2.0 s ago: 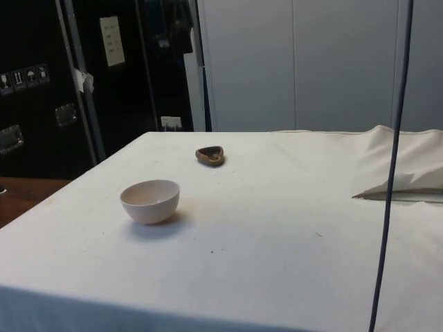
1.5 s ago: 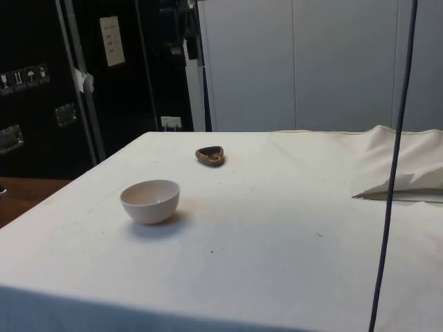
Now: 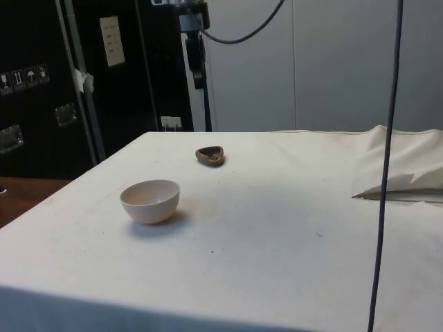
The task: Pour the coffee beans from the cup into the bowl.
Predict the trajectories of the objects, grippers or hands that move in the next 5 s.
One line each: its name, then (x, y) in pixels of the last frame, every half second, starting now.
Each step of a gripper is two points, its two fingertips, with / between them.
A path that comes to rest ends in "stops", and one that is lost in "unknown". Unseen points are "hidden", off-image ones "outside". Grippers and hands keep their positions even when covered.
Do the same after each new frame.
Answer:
black robot gripper: (198, 86)/(200, 88) (199, 96)/(201, 98) (199, 105)/(201, 108) (201, 113)/(204, 117) (205, 119)/(209, 125) (203, 127)/(208, 134) (199, 132)/(208, 140) (198, 136)/(210, 144) (199, 140)/(212, 148) (201, 144)/(212, 151) (204, 146)/(209, 150)

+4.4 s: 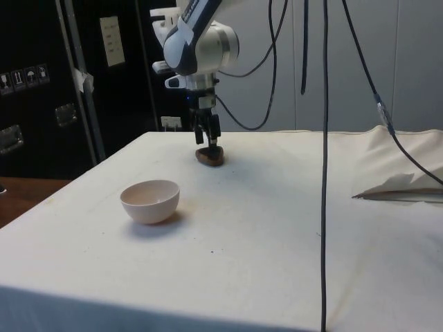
small brown cup: (210, 156) (207, 154) (210, 154) (209, 151) (208, 147) (207, 142) (205, 137) (203, 132) (202, 130) (201, 128) (198, 122)
black robot gripper: (200, 143)/(213, 151) (204, 146)/(209, 150) (204, 147)/(208, 149) (204, 145)/(207, 147) (204, 140)/(206, 143) (202, 135)/(205, 138) (202, 131)/(205, 133) (201, 127)/(204, 130) (201, 124)/(204, 127) (202, 123)/(204, 126) (200, 118)/(201, 121)

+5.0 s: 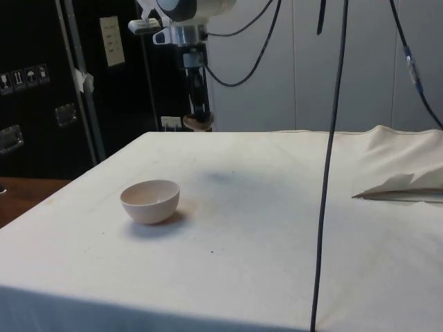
small brown cup: (198, 122) (201, 109) (204, 96) (204, 89) (203, 87) (201, 87) (200, 88) (196, 90) (189, 94) (185, 97) (183, 98)
black robot gripper: (200, 118)/(201, 121) (202, 105)/(204, 108) (204, 92)/(206, 95) (204, 84)/(206, 88) (204, 83)/(205, 86) (203, 83)/(203, 86) (203, 83)/(202, 86) (201, 84)/(199, 87) (196, 88)/(193, 90) (192, 90)/(188, 92) (190, 91)/(187, 93)

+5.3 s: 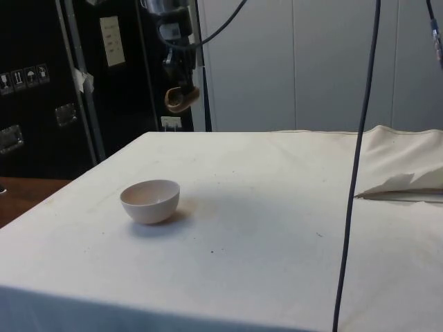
small brown cup: (181, 99) (179, 102) (175, 104) (171, 108) (166, 113) (160, 120) (155, 128) (150, 134) (149, 135) (148, 138) (146, 139)
black robot gripper: (189, 92)/(186, 94) (186, 94)/(183, 96) (182, 97)/(179, 99) (178, 100)/(174, 102) (172, 104)/(169, 106) (166, 110)/(162, 113) (159, 117)/(156, 120) (153, 123)/(150, 125) (151, 124)/(149, 127) (150, 127)/(147, 130) (146, 129)/(145, 132)

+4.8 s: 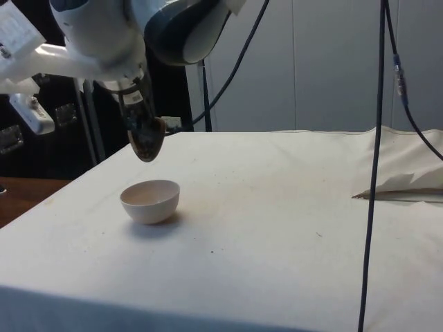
small brown cup: (147, 139) (145, 139) (143, 137) (143, 140) (141, 139) (140, 139) (139, 139) stops
black robot gripper: (147, 129)/(145, 132) (145, 129)/(143, 133) (143, 128)/(141, 131) (142, 132)/(142, 136) (142, 132)/(142, 136) (141, 133)/(142, 137) (140, 134)/(141, 138) (139, 136)/(141, 139) stops

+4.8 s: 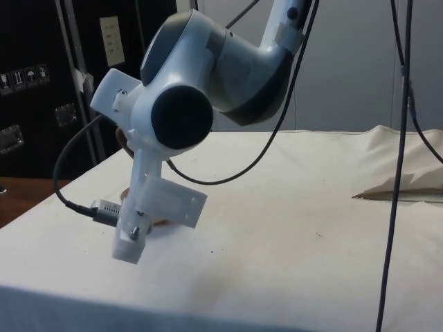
black robot gripper: (138, 139)/(139, 142) (137, 134)/(138, 138) (137, 130)/(138, 134) (137, 127)/(138, 130) (136, 124)/(138, 127) (133, 122)/(135, 126) (132, 122)/(133, 126) (131, 122)/(132, 125) (132, 120)/(134, 123) (133, 110)/(134, 113) (132, 90)/(133, 94)

